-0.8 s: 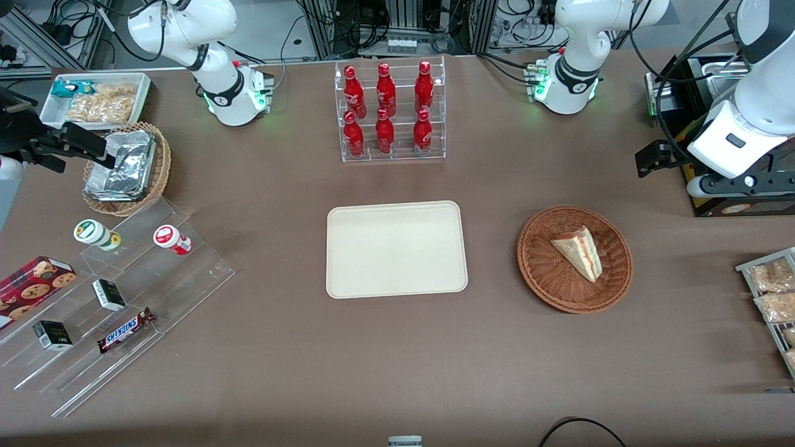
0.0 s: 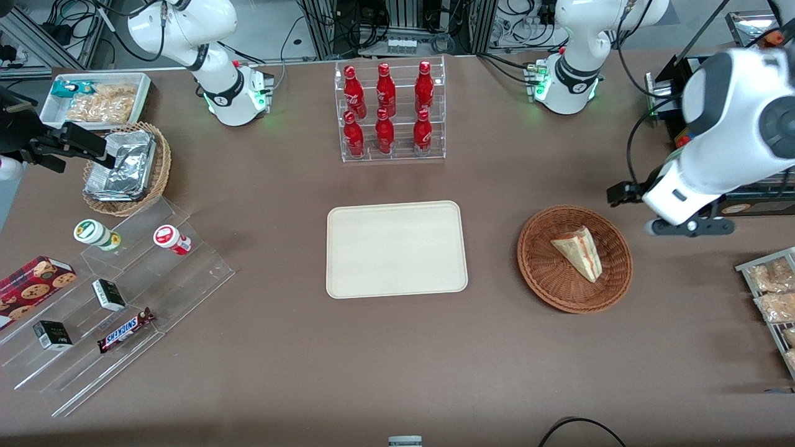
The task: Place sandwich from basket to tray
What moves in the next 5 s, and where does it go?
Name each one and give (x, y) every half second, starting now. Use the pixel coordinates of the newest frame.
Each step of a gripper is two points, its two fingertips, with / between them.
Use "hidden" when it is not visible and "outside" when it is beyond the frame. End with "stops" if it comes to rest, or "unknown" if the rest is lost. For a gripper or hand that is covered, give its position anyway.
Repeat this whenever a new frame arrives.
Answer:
triangular sandwich: (579, 253) (579, 253) (579, 253) (579, 253) (579, 253) (580, 255) (571, 252) (523, 248) (464, 250) (417, 248) (406, 248)
gripper: (613, 204)/(657, 203) (589, 224)/(627, 224) (578, 240)/(609, 226) (570, 250)/(592, 227) (568, 253)/(589, 230) (573, 248)/(581, 240) (573, 240)/(579, 236) (523, 229)/(529, 227) (459, 231)/(465, 229) (412, 232)/(417, 231) (398, 234)/(403, 233)

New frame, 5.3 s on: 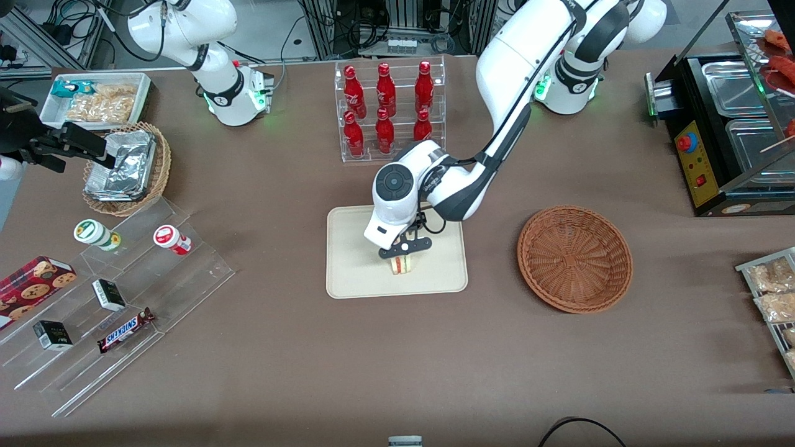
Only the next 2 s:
gripper: (389, 237)/(408, 232) (380, 230)/(415, 221) (423, 226)/(460, 214) (504, 215)/(545, 202) (574, 204)/(618, 196)

